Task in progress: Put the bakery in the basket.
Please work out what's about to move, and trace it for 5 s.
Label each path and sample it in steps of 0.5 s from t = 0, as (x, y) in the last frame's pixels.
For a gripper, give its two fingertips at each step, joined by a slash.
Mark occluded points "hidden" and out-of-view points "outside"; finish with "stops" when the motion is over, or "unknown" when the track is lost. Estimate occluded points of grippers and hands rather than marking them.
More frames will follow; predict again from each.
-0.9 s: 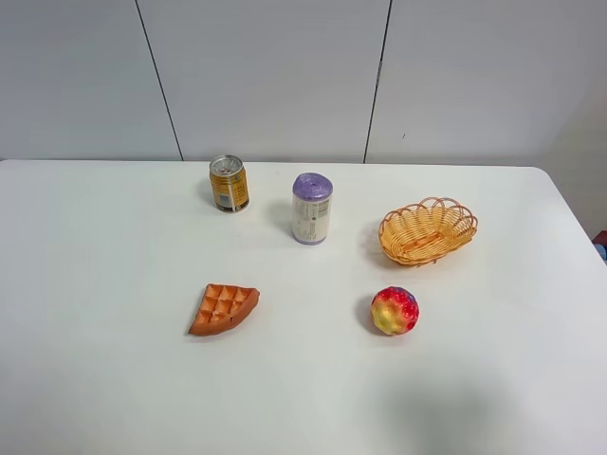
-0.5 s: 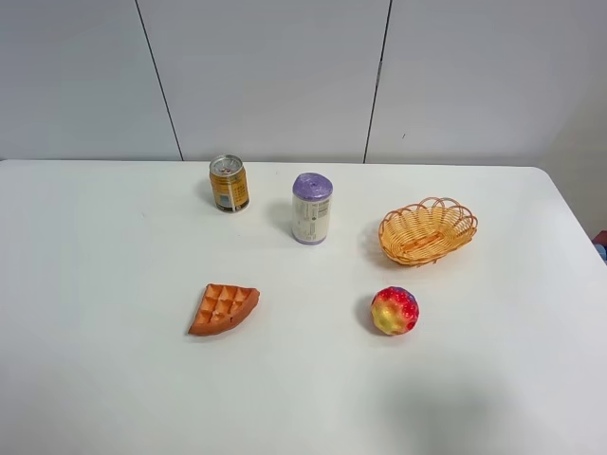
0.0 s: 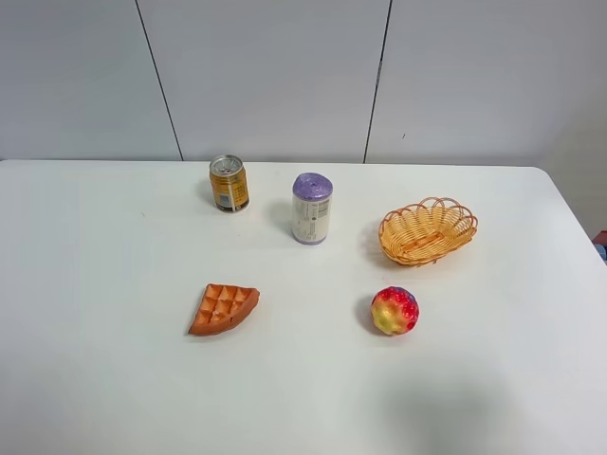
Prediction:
brown waffle wedge: (222, 308) (222, 308) (222, 308) (222, 308) (222, 308) (222, 308) (222, 308) (221, 307) (230, 259) (315, 196) (399, 201)
black robot gripper: outside (497, 239)/(493, 221) (313, 283)/(301, 265) (255, 330)/(239, 303) (242, 325)/(228, 300) (239, 339)/(230, 306) (231, 340)/(226, 303) (227, 337)/(223, 302) (233, 290)/(229, 258) (311, 218)/(307, 193) (391, 219)/(388, 198)

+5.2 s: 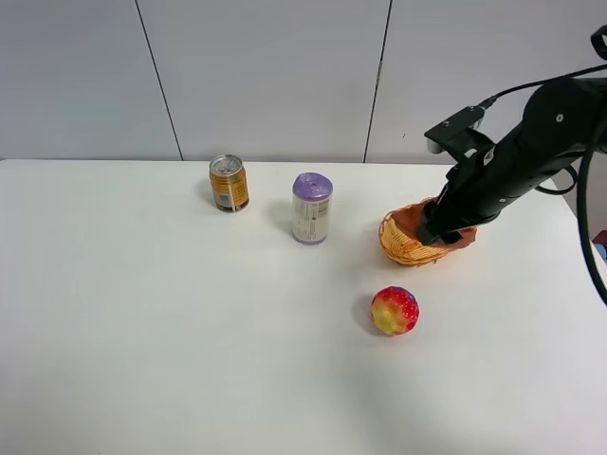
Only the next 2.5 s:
brown waffle wedge: (433, 225) (445, 219) (436, 225) (427, 229) stops
black robot gripper: (424, 243)/(422, 221) (432, 233)/(434, 212) (432, 213)/(436, 188) (433, 190)/(439, 161) outside outside

